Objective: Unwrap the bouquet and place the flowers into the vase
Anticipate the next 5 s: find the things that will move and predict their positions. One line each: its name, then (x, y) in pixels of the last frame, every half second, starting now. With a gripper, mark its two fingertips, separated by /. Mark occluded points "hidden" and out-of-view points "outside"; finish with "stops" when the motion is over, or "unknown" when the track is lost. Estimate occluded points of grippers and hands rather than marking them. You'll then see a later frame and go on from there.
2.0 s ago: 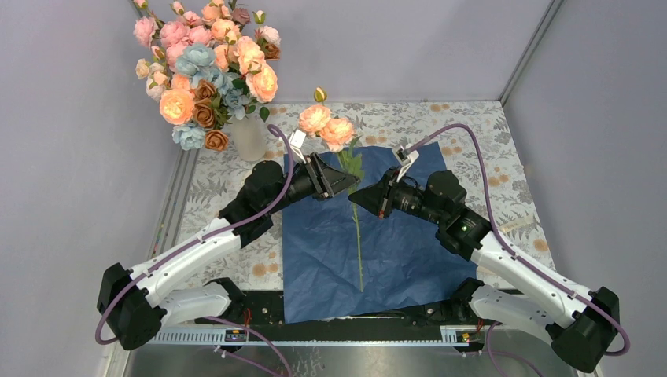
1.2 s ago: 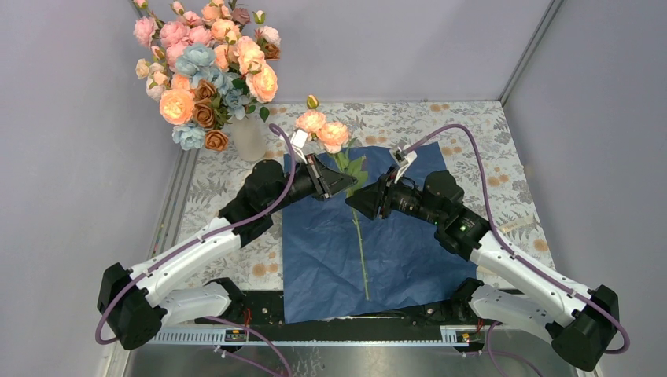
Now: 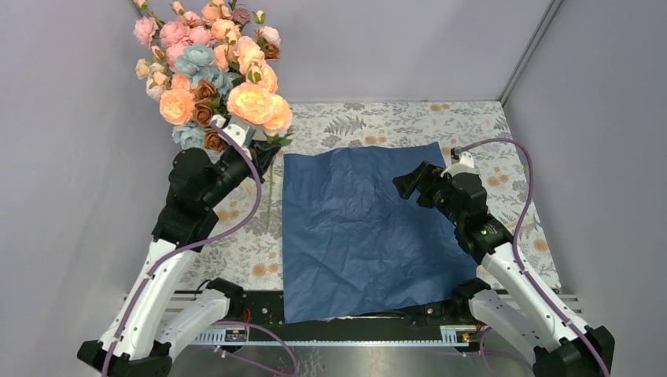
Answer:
peach rose stem: (262, 124) (237, 100) (224, 82) (220, 78) (219, 81) (221, 85) (223, 88) (223, 91) stops
robot's left gripper: (279, 143)/(279, 143) (254, 111)/(254, 112) (238, 78)/(239, 78) (227, 64)/(228, 64) (227, 66)/(227, 66) (223, 65)/(224, 65) (224, 72)/(225, 72) (227, 81)/(228, 81) (224, 83)/(225, 83) (224, 86)/(224, 86) (225, 89)/(226, 89)
robot's right gripper: (395, 179)/(416, 185) (399, 180)/(420, 187) (406, 182)/(427, 189) stops

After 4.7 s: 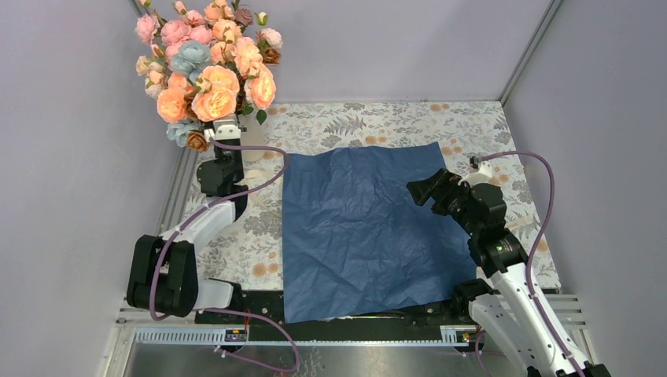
peach rose stem: (219, 97) (220, 90) (219, 81) (216, 76) (218, 81) (222, 87) (224, 94) (229, 102) (232, 105) stops
robot's left gripper: (223, 88)/(223, 88) (228, 87)/(228, 87) (228, 80)/(229, 80) (226, 78)/(227, 78) (225, 79)/(228, 79) (230, 98)/(239, 98) (226, 105)/(246, 106) (232, 121)/(258, 124) (244, 143)/(277, 147) (245, 164)/(276, 162) (208, 179)/(241, 172)
robot's right gripper: (409, 184)/(430, 190) (410, 185)/(430, 191) (409, 186)/(429, 192) (409, 187)/(429, 192) (409, 188)/(429, 194) (408, 191)/(428, 196) (408, 192)/(428, 197) (409, 192)/(428, 197) (409, 193)/(429, 197) (411, 199)/(432, 203) (441, 184)/(470, 190)

